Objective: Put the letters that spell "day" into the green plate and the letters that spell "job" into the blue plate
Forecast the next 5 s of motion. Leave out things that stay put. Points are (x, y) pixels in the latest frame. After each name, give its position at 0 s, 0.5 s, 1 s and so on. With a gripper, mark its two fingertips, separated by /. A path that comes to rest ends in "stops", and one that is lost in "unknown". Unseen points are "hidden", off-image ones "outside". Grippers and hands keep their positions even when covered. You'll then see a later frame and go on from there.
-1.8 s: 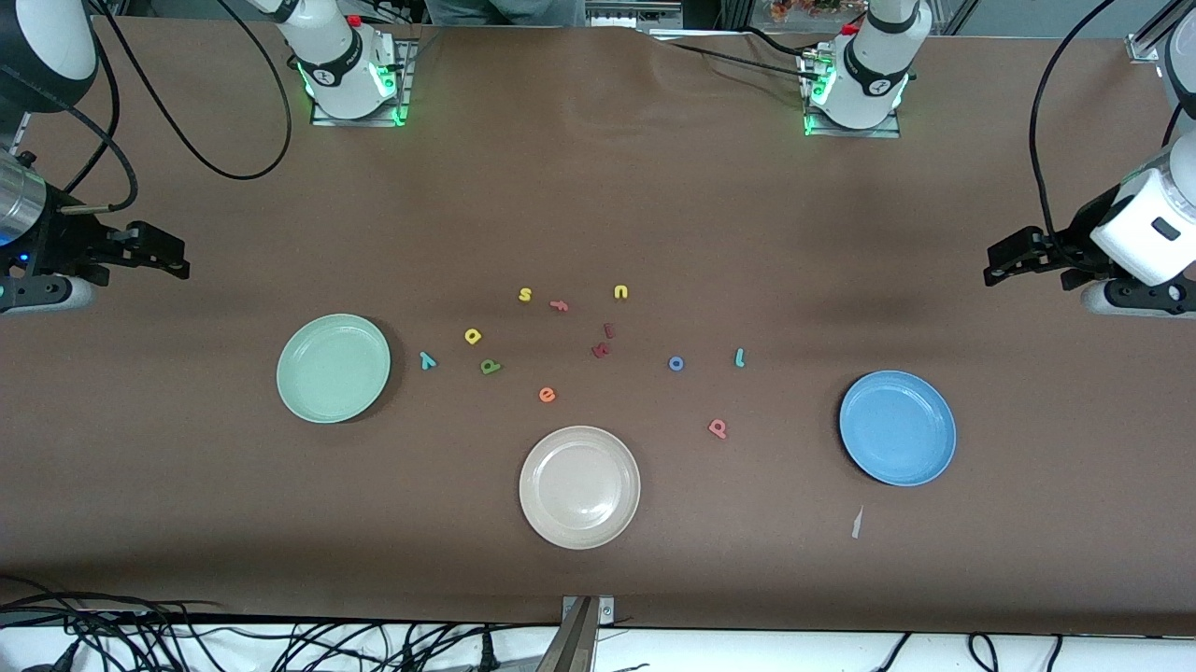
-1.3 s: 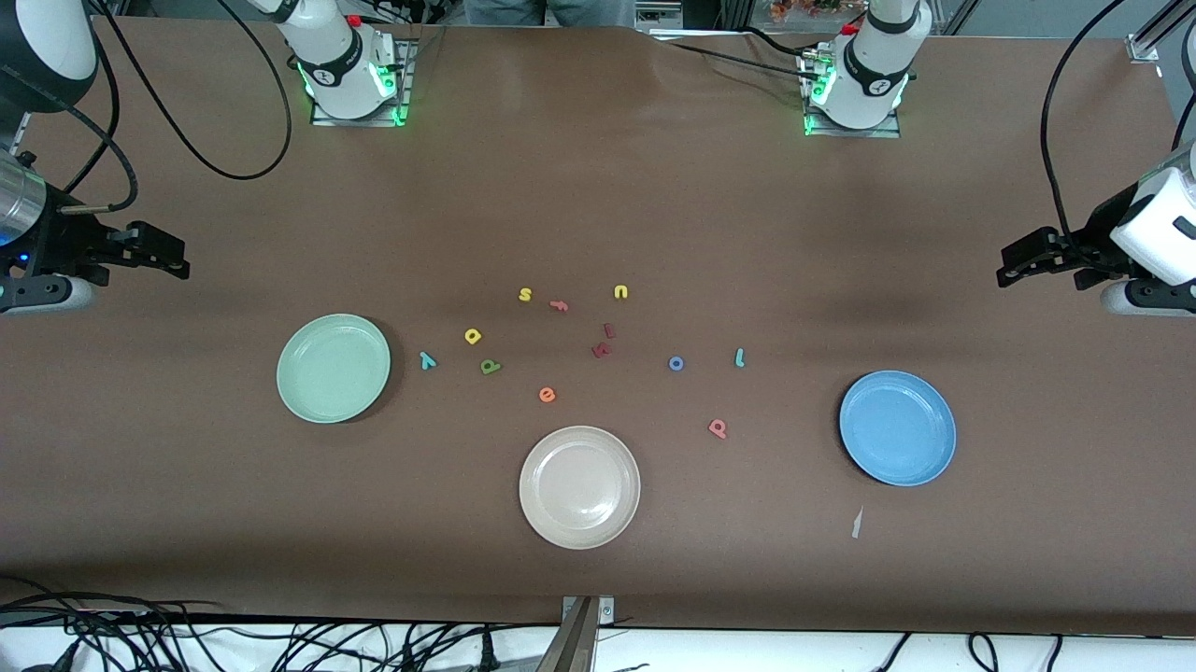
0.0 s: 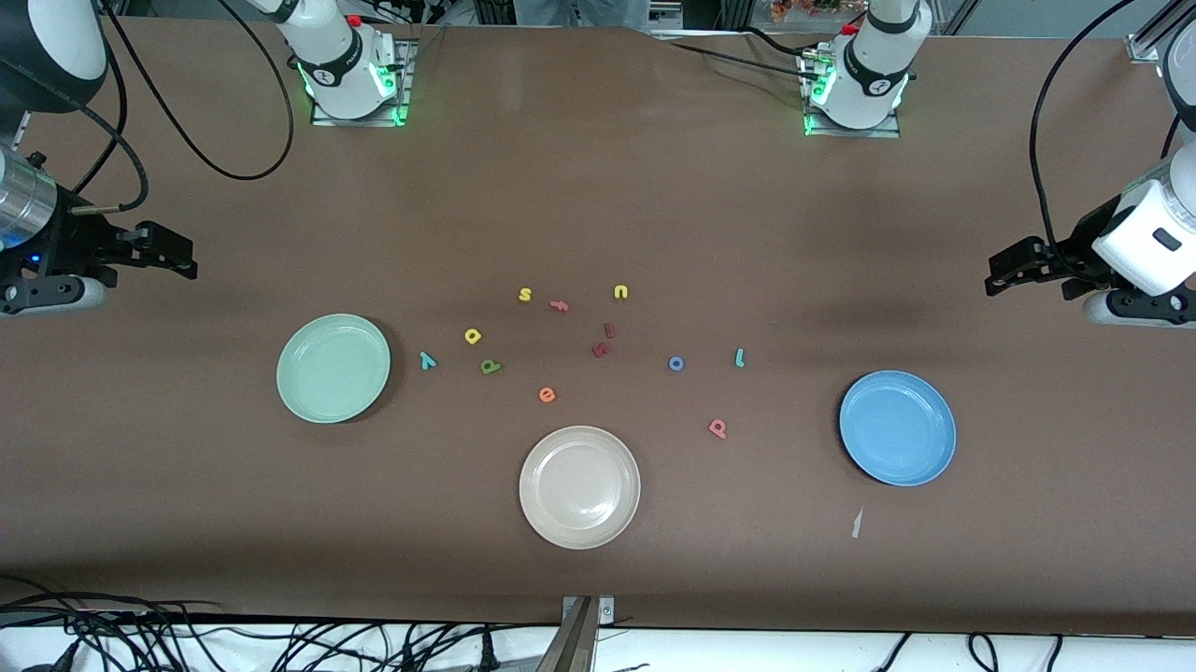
robot's left gripper: (989, 288)/(1061, 292) (999, 282)/(1073, 286) (1026, 281)/(1099, 282) (1019, 287)/(1092, 290) (1019, 294)/(1092, 296) (1016, 296)/(1089, 298) stops

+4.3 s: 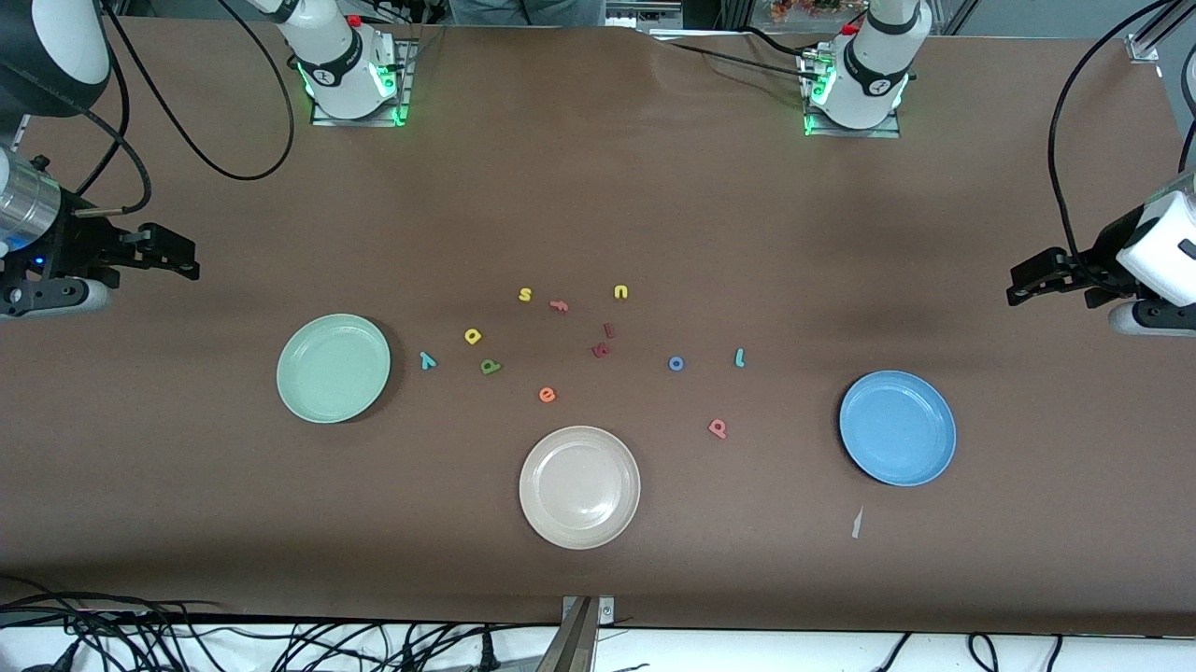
robot's left gripper: (1012, 298)/(1084, 301) (1009, 298)/(1082, 301) (1009, 299)/(1081, 301) (1011, 299)/(1084, 302) (1009, 301)/(1081, 304) (1010, 303)/(1083, 306) (1009, 304)/(1081, 307) (1009, 314)/(1081, 316) (941, 359)/(1004, 364) (787, 380)/(843, 383) (727, 352)/(777, 359)
robot's right gripper: (122, 281)/(194, 273) (122, 281)/(194, 273) (123, 281)/(195, 273) (123, 281)/(195, 273) (123, 281)/(195, 273) (129, 283)/(200, 275) (158, 315)/(228, 306) (231, 355)/(296, 345) (303, 382)/(360, 374) (361, 385)/(414, 377) (393, 378)/(443, 365)

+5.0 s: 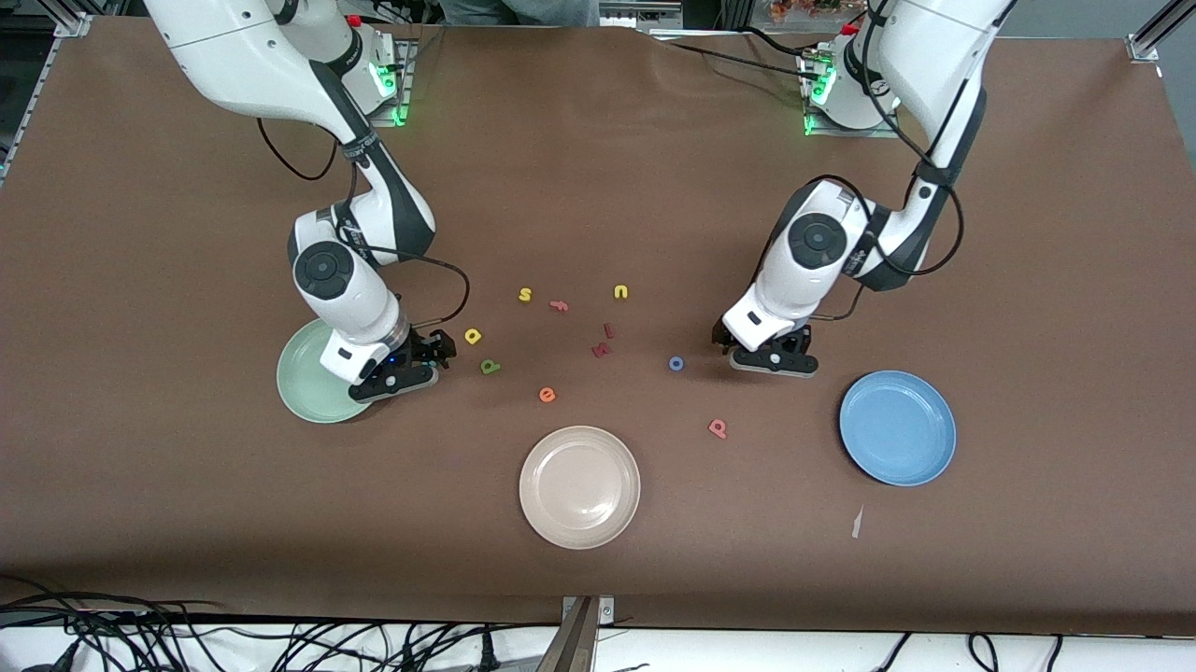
robot's left gripper: (726, 351)/(776, 357) (721, 344)/(760, 350) (727, 349)/(748, 352) (738, 357)/(745, 358) (773, 377)/(779, 377) (853, 394)/(860, 395) (908, 397)/(921, 398) (866, 419)/(915, 417) (759, 438)/(802, 415) (717, 445)/(749, 409) (708, 438)/(734, 405)
robot's right gripper: (394, 378)/(443, 365) (407, 372)/(454, 356) (415, 367)/(449, 355) (419, 367)/(440, 360) (422, 366)/(434, 362) (376, 371)/(390, 365) (328, 378)/(347, 370) (360, 371)/(387, 363) (419, 352)/(450, 346) (449, 343)/(479, 334) (453, 340)/(483, 329)

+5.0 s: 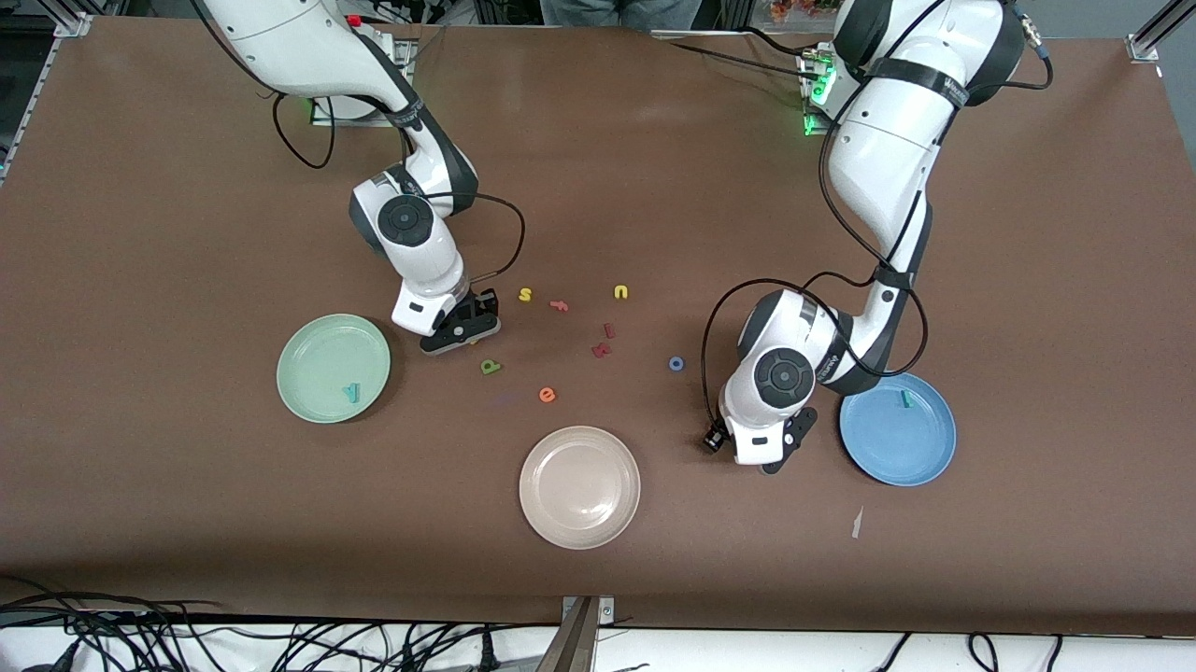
yellow letter d: hidden (473, 336) (477, 336) (436, 351) (358, 367) (354, 365) hidden (359, 364) stops
robot's left gripper: (708, 438)/(734, 406) (715, 434)/(726, 420) (724, 432)/(733, 421) (805, 412)/(818, 404) (858, 394)/(872, 388) (850, 401)/(883, 391) (741, 385)/(788, 368) (665, 357)/(710, 341) (658, 357)/(700, 341) (657, 365)/(691, 351) (663, 364)/(680, 358)
robot's right gripper: (453, 340)/(484, 329) (458, 340)/(485, 329) (469, 338)/(482, 332) (437, 351)/(450, 345) (340, 370)/(354, 363) (333, 371)/(364, 358) (392, 378)/(424, 369) (441, 367)/(476, 360) (468, 364)/(502, 357) stops

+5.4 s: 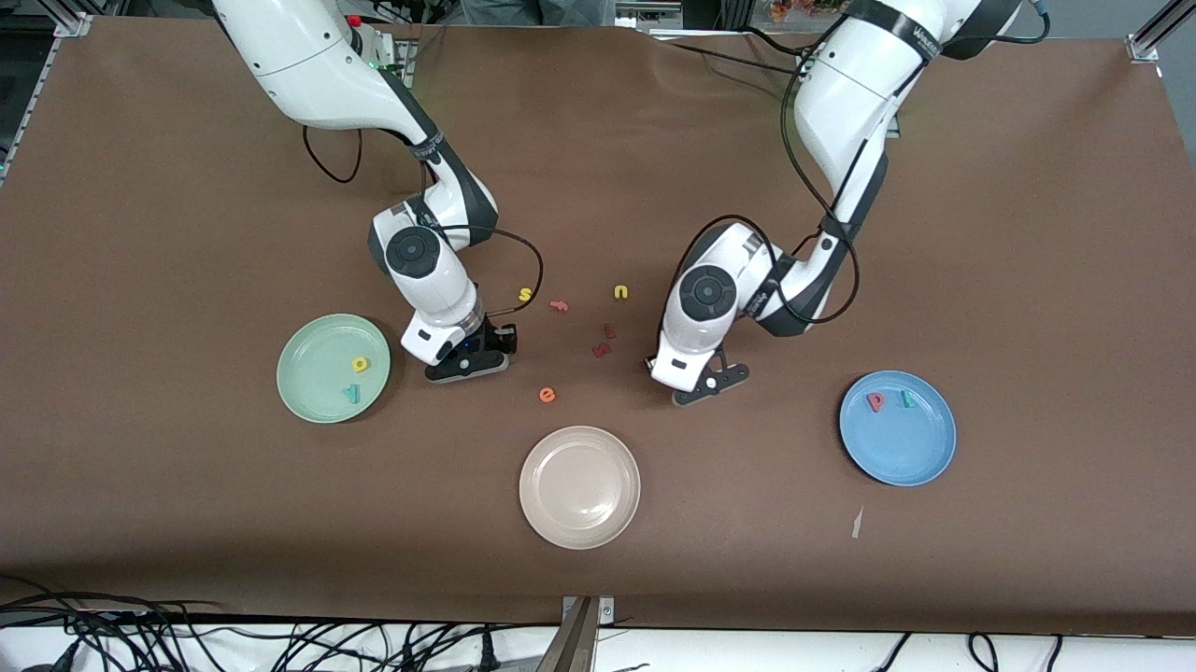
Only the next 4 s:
robot's left gripper: (669, 367)/(682, 362) (775, 392)/(790, 387) (872, 395)/(891, 394) (886, 400)/(939, 396) (968, 387)/(1026, 376) (1047, 311)/(1113, 302) (1019, 256)/(1090, 253) (1022, 238)/(1094, 236) (1027, 209)/(1103, 206)
robot's right gripper: (477, 367)/(504, 361) (473, 370)/(496, 365) (475, 370)/(493, 366) (468, 374)/(486, 369) (380, 380)/(400, 373) (305, 367)/(338, 357) (271, 370)/(325, 354) (243, 360)/(303, 350) (197, 324)/(264, 315)

